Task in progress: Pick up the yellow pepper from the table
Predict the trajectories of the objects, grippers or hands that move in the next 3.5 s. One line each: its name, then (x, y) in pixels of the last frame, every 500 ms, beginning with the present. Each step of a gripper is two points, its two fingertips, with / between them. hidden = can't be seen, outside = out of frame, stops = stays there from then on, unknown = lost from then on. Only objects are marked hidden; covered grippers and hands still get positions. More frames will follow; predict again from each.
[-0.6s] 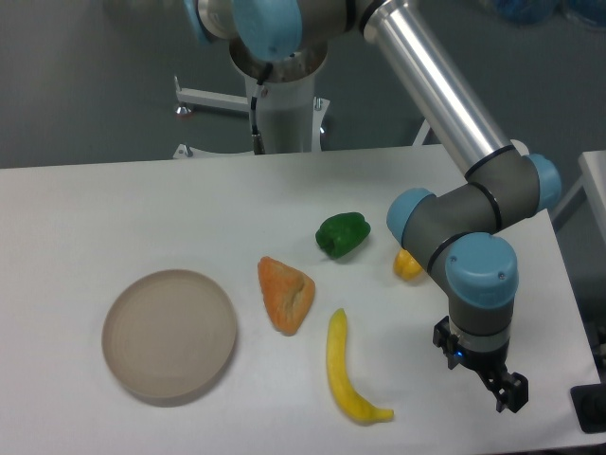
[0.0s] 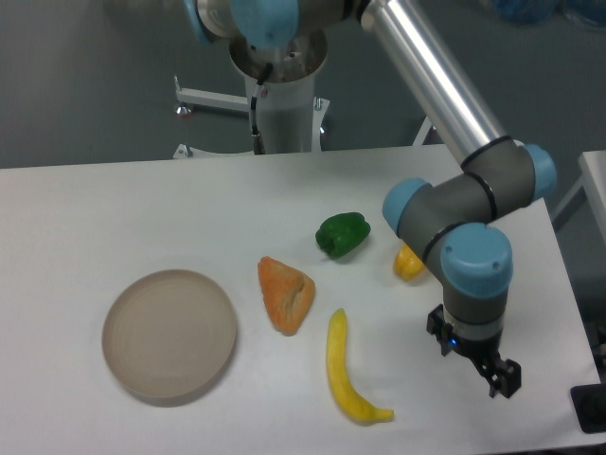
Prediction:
black robot gripper: (445, 354)/(493, 395) (429, 299)/(474, 339) (413, 245)/(454, 282) (407, 235)/(448, 272) (402, 226)/(442, 261) (402, 230)/(438, 261) (405, 238)/(434, 264) (408, 247)/(431, 268)

